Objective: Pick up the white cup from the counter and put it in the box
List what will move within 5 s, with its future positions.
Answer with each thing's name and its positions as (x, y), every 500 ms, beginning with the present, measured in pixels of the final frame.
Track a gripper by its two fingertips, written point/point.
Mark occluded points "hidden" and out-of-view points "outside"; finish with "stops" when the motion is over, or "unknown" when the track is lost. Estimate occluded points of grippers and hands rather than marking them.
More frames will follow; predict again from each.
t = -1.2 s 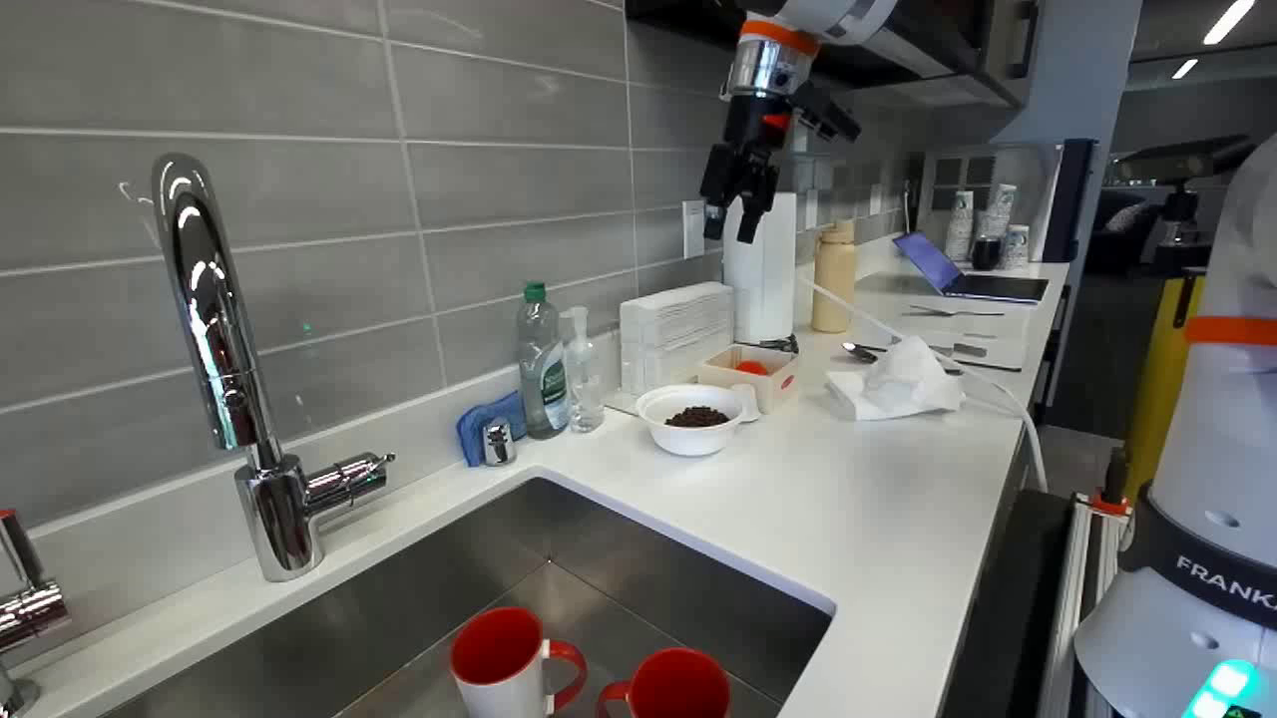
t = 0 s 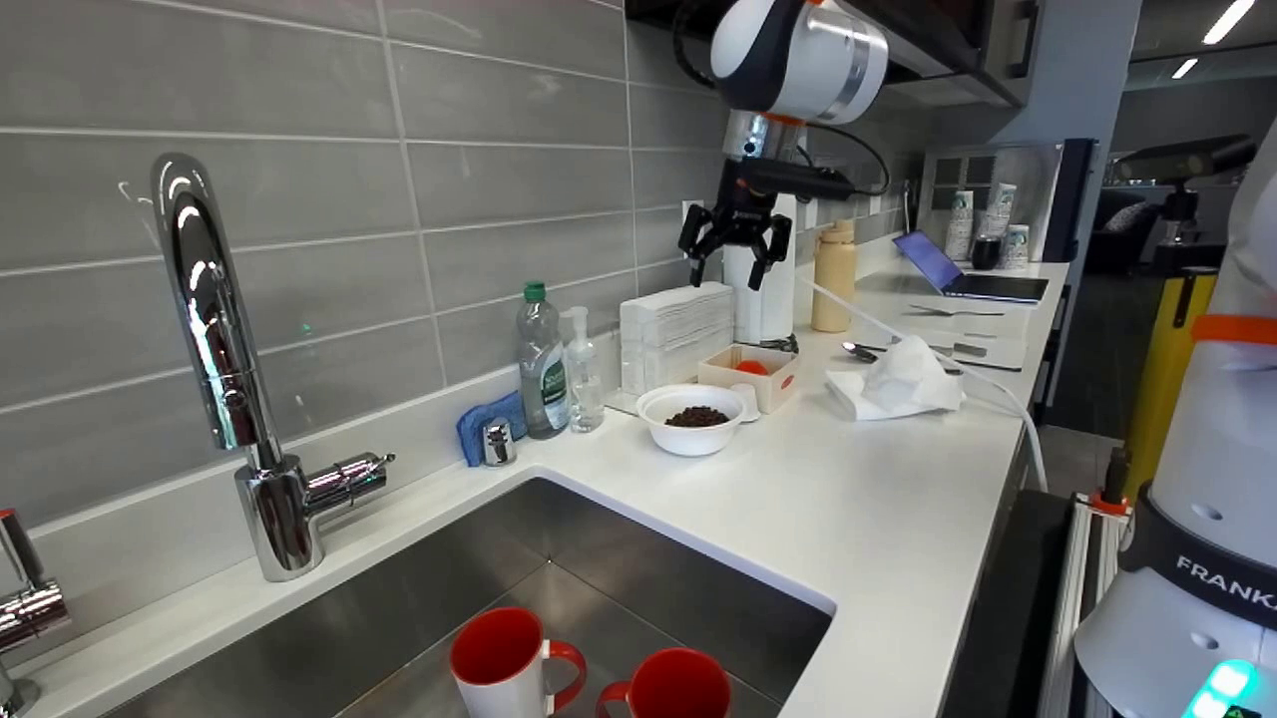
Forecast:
small white cup: (742, 403) (742, 403) (742, 403) (742, 403) (742, 403) (742, 403) (737, 402) (728, 382) (723, 352) (750, 337) (757, 340)
gripper: (752, 287)/(698, 285) (762, 325)/(702, 319) (777, 352)/(720, 341) (771, 374)/(720, 359) (764, 384)/(714, 371) (764, 394)/(716, 383) (745, 402)/(726, 398) (742, 386)/(724, 382) (731, 351)/(714, 347) (763, 337)/(747, 332) (768, 343)/(752, 337)

